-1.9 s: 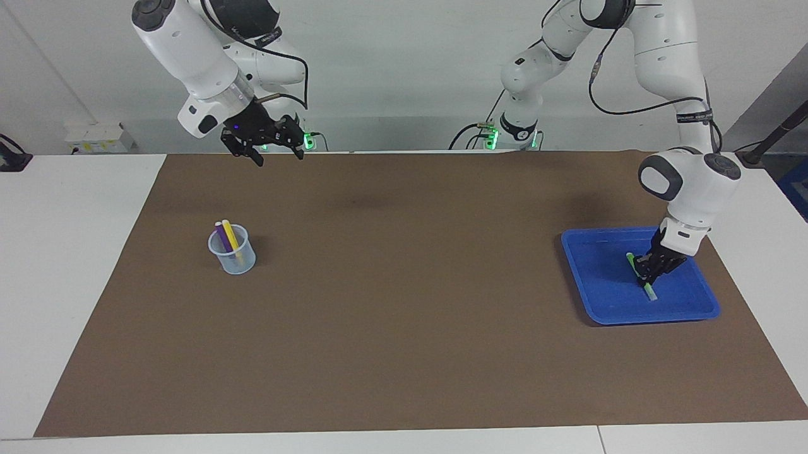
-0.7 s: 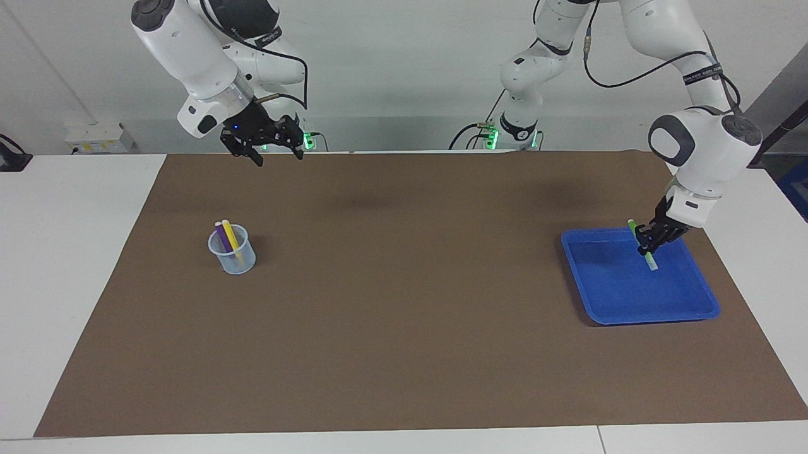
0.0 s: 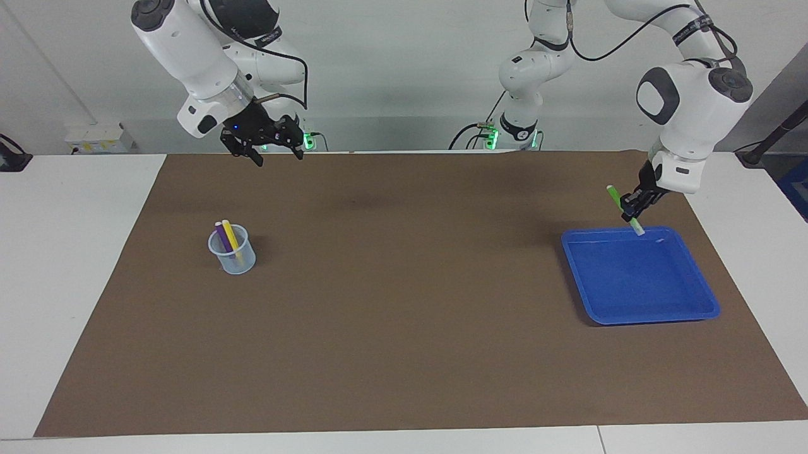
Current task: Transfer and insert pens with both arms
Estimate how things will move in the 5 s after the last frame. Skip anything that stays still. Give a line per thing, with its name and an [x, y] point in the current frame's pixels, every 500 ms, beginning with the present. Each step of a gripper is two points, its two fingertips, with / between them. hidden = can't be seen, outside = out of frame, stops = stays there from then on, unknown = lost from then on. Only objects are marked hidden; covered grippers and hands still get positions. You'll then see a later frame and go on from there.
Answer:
green pen: [625, 211] [620, 198] [615, 194] [588, 189] [553, 183] [517, 177] [486, 170] [463, 162] [454, 158] [438, 151] [437, 150]
robot's left gripper: [629, 219]/[634, 217] [626, 204]/[629, 200] [625, 200]/[624, 195] [613, 196]/[610, 191] [558, 190]/[555, 185] [517, 182]/[514, 177] [493, 176]/[490, 171] [471, 168]/[469, 163] [456, 162]/[453, 157] [445, 157]/[443, 153] [445, 156]/[443, 152]
robot's right gripper: [263, 162]/[300, 156] [263, 162]/[300, 156] [263, 162]/[300, 155] [264, 161]/[301, 155] [271, 160]/[308, 153] [309, 153]/[344, 145] [338, 151]/[373, 143] [371, 149]/[406, 140] [396, 149]/[430, 141] stops

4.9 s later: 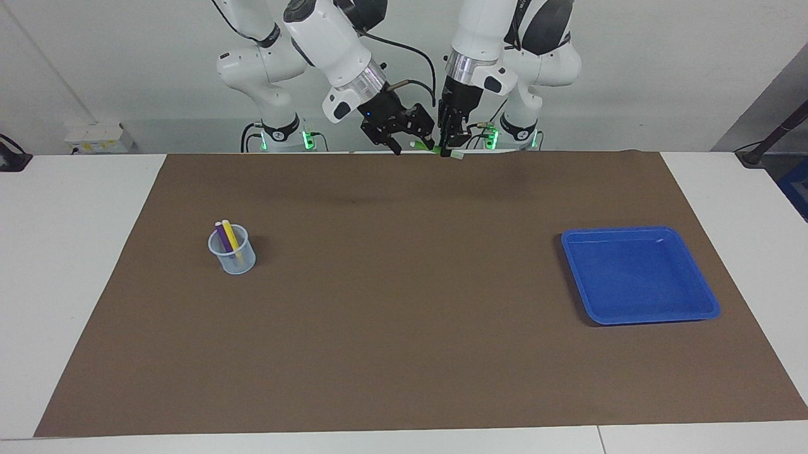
green pen: [437, 150] [437, 149] [435, 149] [432, 147] [429, 145] [428, 144] [426, 147] [421, 152] [400, 160] [371, 167] [307, 182]
robot's left gripper: [445, 156]/[443, 152] [445, 156]/[442, 151] [442, 155]/[440, 150] [441, 154]/[439, 150] [436, 151]/[433, 147] [436, 151]/[433, 147] [436, 151]/[433, 147] [436, 154]/[428, 138] [436, 154]/[428, 136] [452, 158]/[458, 139] [508, 176]/[521, 158]
robot's right gripper: [400, 151]/[431, 146] [402, 149]/[430, 145] [410, 147]/[431, 143] [409, 147]/[430, 143] [416, 146]/[426, 145] [417, 146]/[426, 144] [417, 146]/[426, 144] [416, 147]/[423, 146] [392, 157]/[399, 155] [343, 171]/[350, 169] [281, 184]/[289, 182]

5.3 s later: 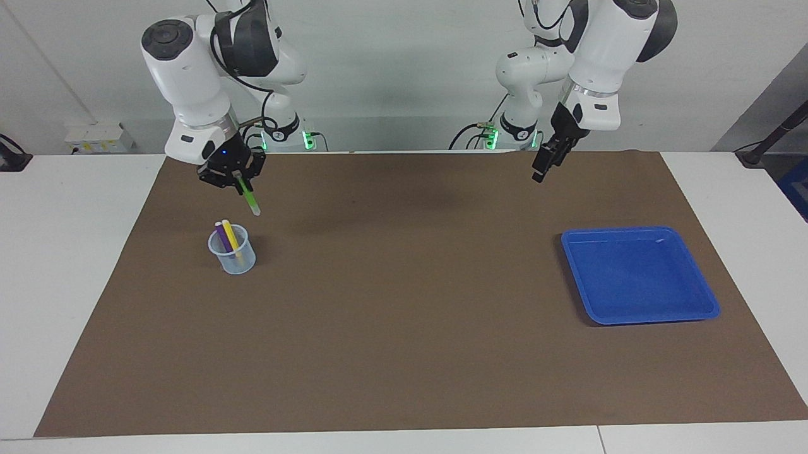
green pen: [247, 193] [226, 208] [223, 218] [226, 238] [233, 243] stops
robot's left gripper: [538, 180]/[554, 164] [581, 180]/[603, 169] [603, 171]/[632, 165] [589, 165]/[620, 162] [587, 164]/[622, 161] [585, 163]/[624, 160] [585, 163]/[624, 160] [586, 163]/[624, 160] [590, 164]/[628, 160] [594, 163]/[634, 160] [598, 167]/[637, 165]
robot's right gripper: [242, 190]/[250, 187] [215, 202]/[224, 198] [213, 216]/[221, 212] [218, 231]/[225, 228] [215, 236]/[234, 228] [190, 209]/[229, 191] [176, 149]/[221, 136] [182, 120]/[229, 110] [189, 146]/[234, 136] [194, 163]/[240, 156] [184, 164]/[231, 157]

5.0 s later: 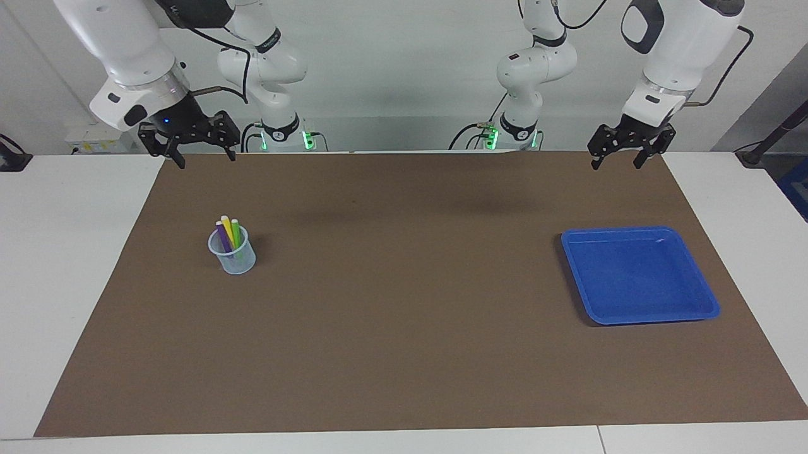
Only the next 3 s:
robot's left gripper: [597, 166]/[637, 164] [600, 172]/[640, 173] [604, 181]/[644, 182] [612, 181]/[653, 181] stops

